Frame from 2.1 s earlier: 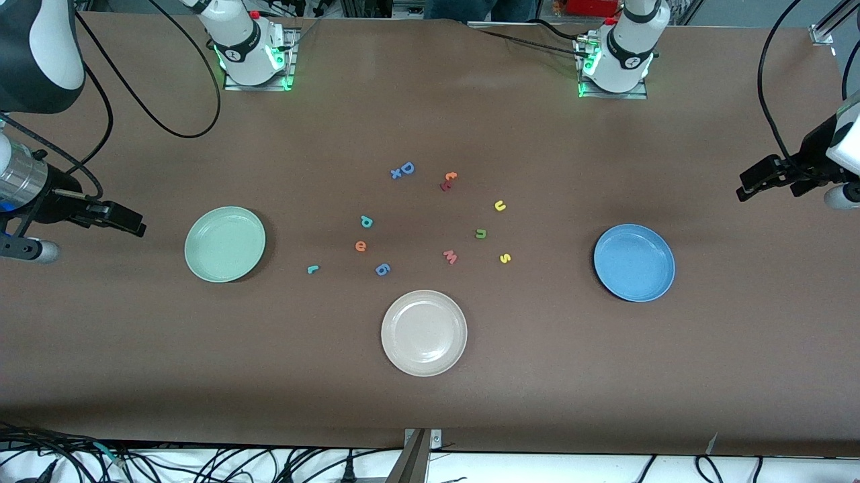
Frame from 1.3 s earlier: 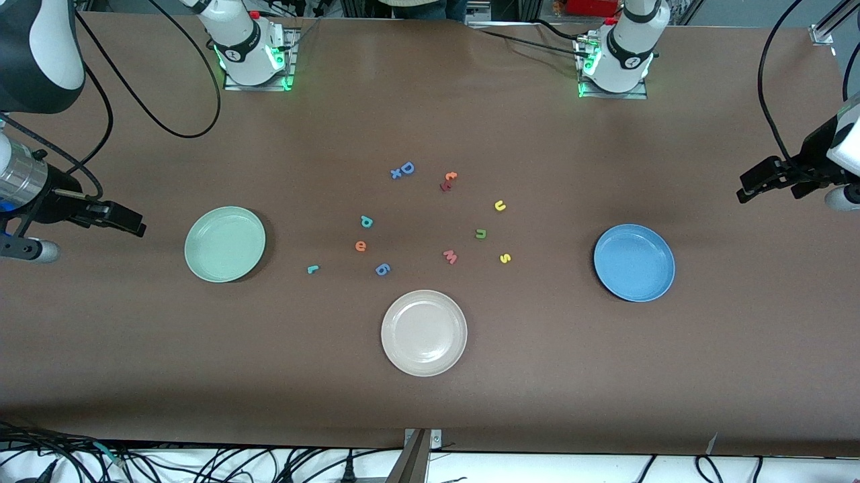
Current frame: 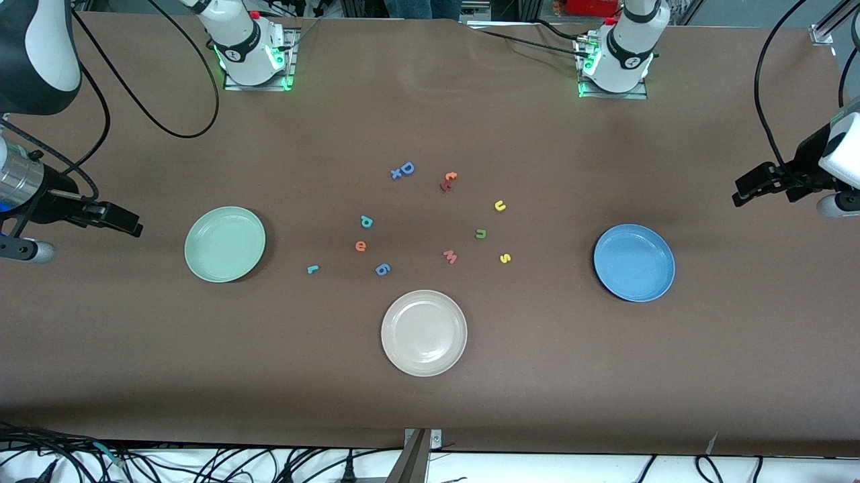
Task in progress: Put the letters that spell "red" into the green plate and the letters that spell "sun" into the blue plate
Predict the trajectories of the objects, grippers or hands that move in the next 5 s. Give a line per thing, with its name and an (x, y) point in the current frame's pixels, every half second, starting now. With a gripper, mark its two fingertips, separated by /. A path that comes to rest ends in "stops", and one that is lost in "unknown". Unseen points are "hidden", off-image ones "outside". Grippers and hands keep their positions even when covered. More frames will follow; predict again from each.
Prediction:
robot's left gripper: (736, 201)/(786, 197) (736, 201)/(786, 197) (736, 201)/(786, 197) (736, 202)/(786, 198) (736, 202)/(786, 198) (736, 202)/(786, 198) (736, 202)/(786, 198) (736, 202)/(786, 198) (738, 202)/(788, 198) (738, 202)/(788, 198) (753, 202)/(803, 198)

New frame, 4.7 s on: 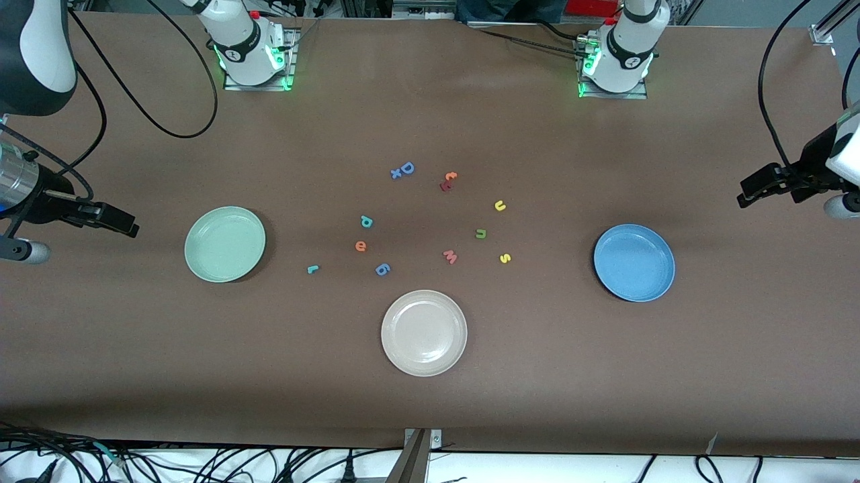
robot's left gripper: (740, 202)/(791, 198) (753, 202)/(804, 198) (750, 200)/(801, 197) (742, 196)/(792, 193) (733, 193)/(776, 193) (728, 189)/(768, 194) (715, 181)/(760, 189) (658, 185)/(706, 199) (621, 207)/(666, 223) (593, 229)/(634, 243) (565, 246)/(603, 261)
robot's right gripper: (87, 223)/(134, 232) (87, 223)/(134, 232) (87, 223)/(134, 232) (87, 224)/(134, 233) (87, 224)/(134, 233) (87, 224)/(134, 233) (87, 224)/(135, 233) (122, 232)/(165, 242) (199, 250)/(237, 265) (254, 266)/(289, 282) (285, 273)/(315, 288)

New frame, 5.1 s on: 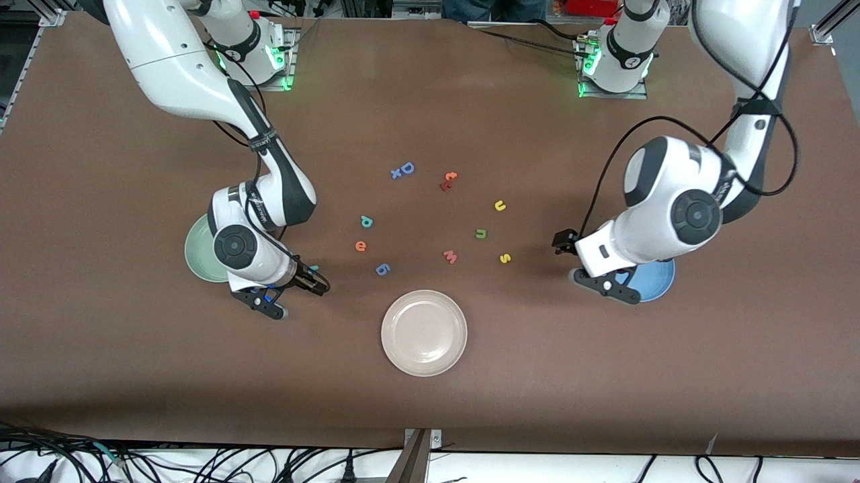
teal letter r: (312, 268) (312, 268) hidden hidden hidden (300, 264) (250, 255) (213, 249) (214, 251) (216, 251) hidden
robot's left gripper: (559, 249)/(596, 264) (531, 264)/(566, 280) (522, 268)/(557, 282) (512, 265)/(547, 276) (501, 266)/(537, 272) (497, 266)/(533, 267) (492, 263)/(527, 264) (488, 264)/(523, 265) (489, 256)/(524, 258) stops
robot's right gripper: (288, 271)/(318, 287) (303, 265)/(328, 282) (305, 264)/(325, 278) (307, 264)/(322, 274) (311, 267)/(316, 271) (308, 265)/(313, 269) (242, 249)/(248, 253) (206, 246)/(212, 249) (209, 248)/(214, 250) (206, 243)/(232, 255) (256, 237)/(283, 255)

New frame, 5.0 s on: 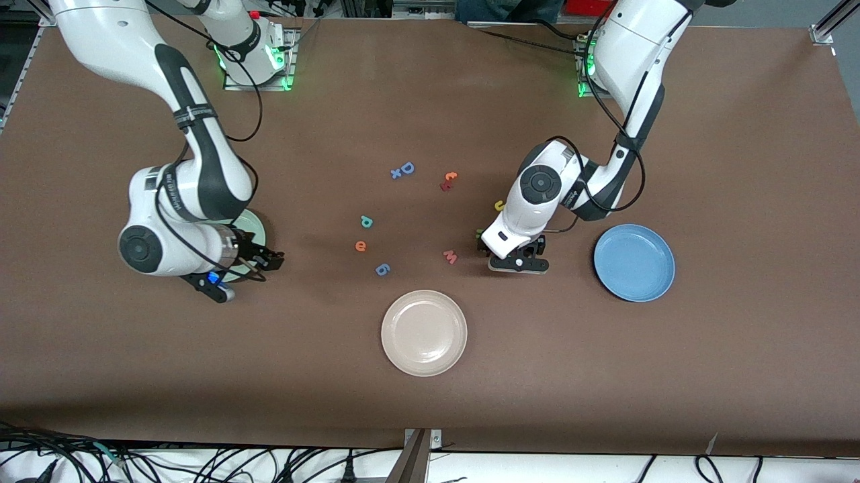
robot's left gripper: (489, 252)/(523, 255) (488, 252)/(522, 255) (488, 253)/(521, 255) (489, 254)/(519, 256) (493, 255)/(516, 257) (496, 256)/(512, 257) (499, 257)/(509, 258) (502, 260)/(512, 261) (526, 269)/(537, 270) (580, 267)/(591, 270) (625, 268)/(637, 272)
robot's right gripper: (252, 237)/(278, 255) (314, 242)/(336, 262) (340, 244)/(362, 264) (353, 235)/(374, 253) (350, 236)/(366, 250) (351, 238)/(366, 251) (351, 238)/(367, 252) (354, 236)/(369, 251) (359, 241)/(367, 249) (359, 241)/(367, 248) (301, 232)/(310, 239)

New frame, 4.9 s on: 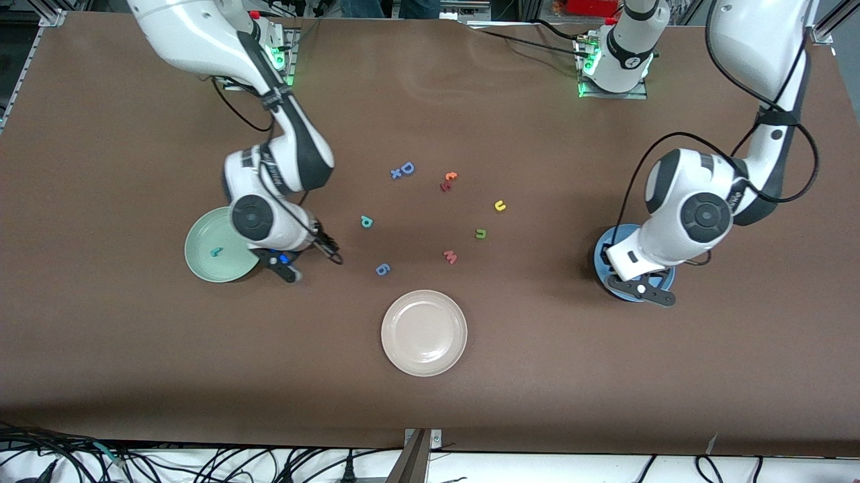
robot's left gripper: (612, 267)/(624, 271) (659, 265)/(671, 270) (650, 256)/(663, 261) (633, 251)/(664, 261) (610, 249)/(643, 254) (560, 240)/(595, 241) (507, 226)/(543, 225) (479, 236)/(512, 232) (466, 235)/(500, 232) stops
robot's right gripper: (323, 233)/(332, 240) (238, 232)/(249, 237) (221, 232)/(231, 237) (221, 226)/(249, 239) (282, 212)/(310, 233) (340, 216)/(365, 238) (355, 213)/(378, 234) (357, 212)/(374, 227) (359, 213)/(373, 226) stops

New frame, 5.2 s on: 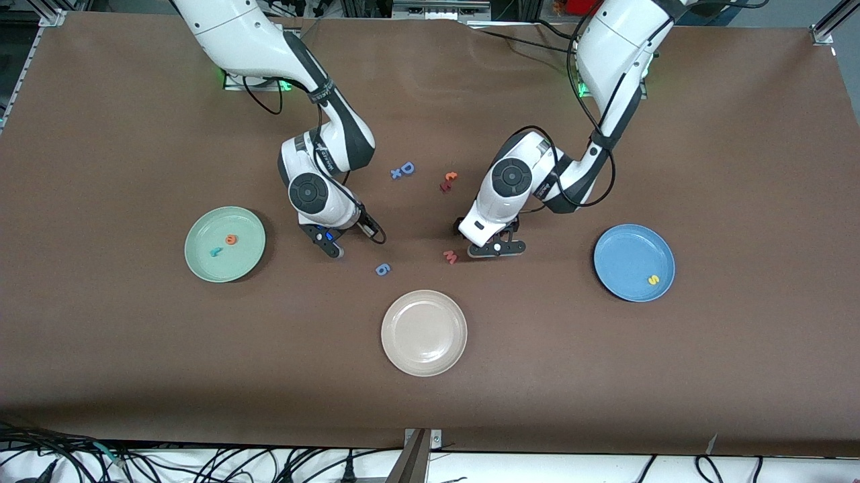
robot's left gripper: (465, 234)/(498, 232) (468, 235)/(497, 233) (474, 236)/(490, 234) (475, 236)/(489, 234) (477, 236)/(487, 235) (477, 237)/(487, 236) (498, 251)/(508, 250) (540, 264)/(551, 265) (597, 268)/(608, 270) (630, 267)/(641, 270) (626, 264)/(650, 272)
robot's right gripper: (362, 217)/(369, 224) (362, 216)/(369, 222) (363, 214)/(366, 217) (357, 209)/(370, 221) (355, 208)/(372, 224) (358, 211)/(374, 225) (361, 213)/(370, 221) (327, 208)/(338, 217) (243, 211)/(256, 218) (231, 221)/(244, 227) (228, 222)/(249, 232)

